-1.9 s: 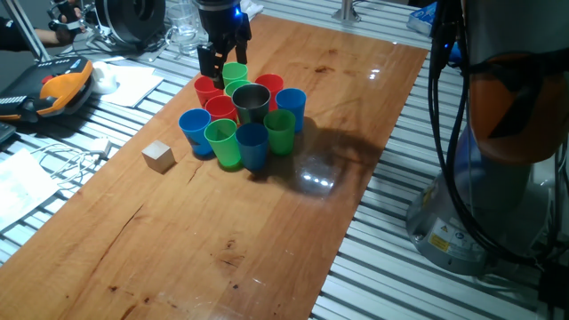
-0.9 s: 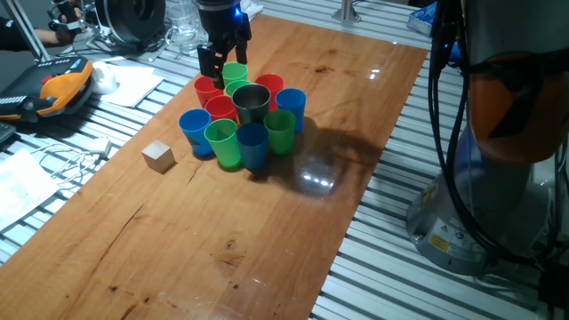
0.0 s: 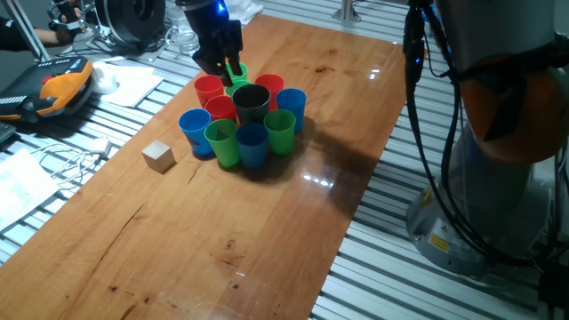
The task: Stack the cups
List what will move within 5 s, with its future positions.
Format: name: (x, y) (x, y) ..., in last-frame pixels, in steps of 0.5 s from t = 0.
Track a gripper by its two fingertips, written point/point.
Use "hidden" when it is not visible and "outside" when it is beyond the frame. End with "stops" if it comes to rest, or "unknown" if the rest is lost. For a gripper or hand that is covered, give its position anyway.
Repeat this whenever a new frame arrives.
gripper: (229, 84)/(236, 76) (233, 80)/(233, 80) (233, 80)/(233, 80) (233, 80)/(233, 80) (233, 80)/(233, 80) (234, 80)/(234, 80) (251, 83)/(254, 81) (258, 83)/(258, 83) stops

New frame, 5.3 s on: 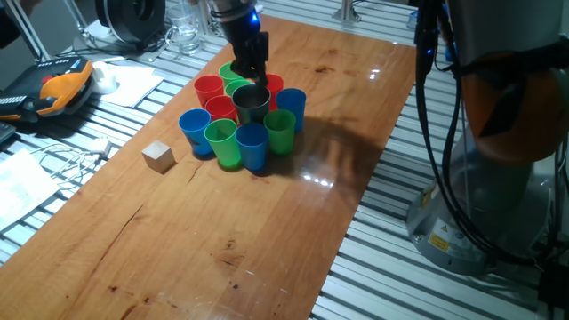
gripper: (262, 87)/(263, 85) (270, 93)/(272, 90) (273, 101)/(279, 93) (277, 108)/(282, 100) (278, 112)/(283, 104) stops

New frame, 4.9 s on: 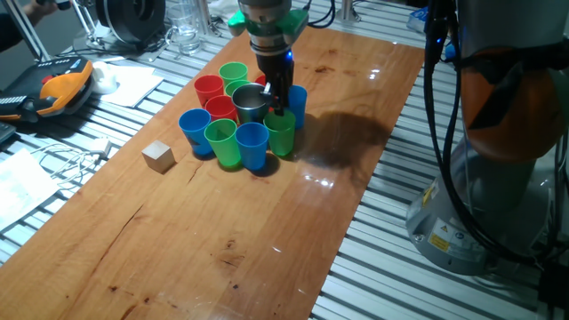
green plastic cup: (280, 132) (280, 132) (280, 132) (280, 132) (279, 132) (276, 126) (273, 118) (271, 112) (269, 107) (265, 109) (261, 111)
gripper: (279, 114)/(284, 107) (280, 116)/(285, 109) (281, 120)/(286, 113) (281, 120)/(285, 115) (283, 117)/(283, 116) (279, 107)/(279, 107) (276, 103)/(277, 102) (275, 96)/(275, 95) (272, 89)/(273, 88) (271, 85)/(271, 85) (266, 94)/(267, 94)

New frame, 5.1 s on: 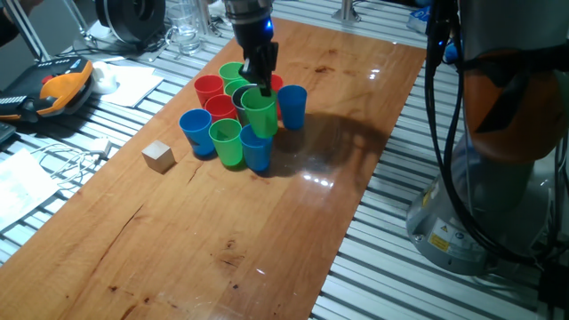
green plastic cup: (260, 111) (257, 122) (255, 128) (256, 134) (257, 142) stops
gripper: (266, 96)/(266, 96) (262, 108)/(263, 108) (261, 114)/(262, 113) (261, 116)/(262, 115) (262, 121)/(264, 118) (265, 125)/(267, 122) (264, 128)/(267, 124) (261, 126)/(268, 119) (264, 128)/(270, 121) (265, 134)/(271, 128) (267, 133)/(268, 132)

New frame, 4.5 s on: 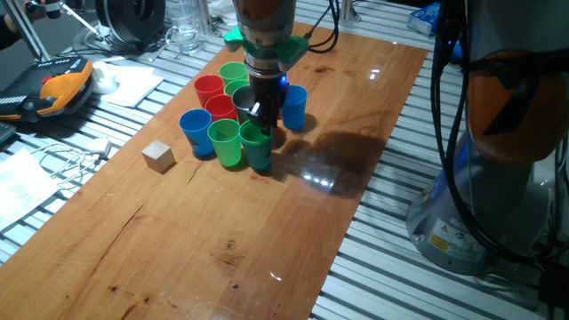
green plastic cup: (257, 142) (257, 144) (256, 145) (247, 135) (245, 125) (245, 115) (245, 113) (245, 112) (240, 110) (232, 108) (227, 113)
blue plastic cup: (257, 148) (257, 149) (256, 150) (247, 140) (246, 130) (246, 120) (246, 118) (246, 118) (241, 115) (233, 114) (227, 118)
gripper: (265, 134)/(271, 127) (267, 133)/(268, 132) (264, 134)/(265, 133) (256, 123)/(257, 122) (254, 103)/(255, 102) (255, 100)/(256, 100) (255, 100)/(256, 99) (255, 100)/(256, 99) (250, 97)/(252, 96) (242, 95)/(243, 95) (237, 100)/(239, 99)

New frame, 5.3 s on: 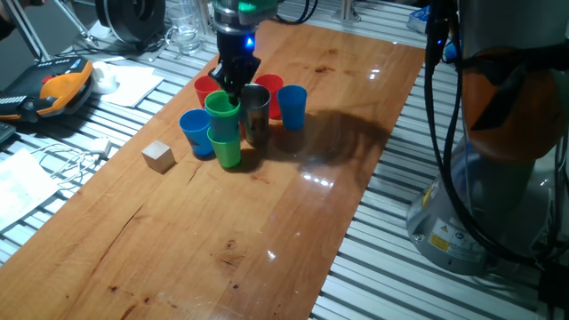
green plastic cup: (223, 116) (222, 124) (222, 132) (222, 136) (224, 138) (221, 139) (221, 140) (221, 140) (220, 140) (221, 143) (224, 139)
blue plastic cup: (224, 121) (223, 128) (223, 137) (223, 140) (224, 142) (222, 143) (222, 144) (222, 144) (221, 144) (222, 147) (225, 142)
gripper: (233, 105)/(235, 104) (232, 113)/(234, 112) (229, 121)/(232, 119) (224, 123)/(233, 119) (226, 125)/(236, 121) (225, 124)/(235, 119) (230, 127)/(240, 122) (231, 133)/(242, 128) (229, 135)/(237, 131) (233, 135)/(237, 134) (233, 125)/(235, 125)

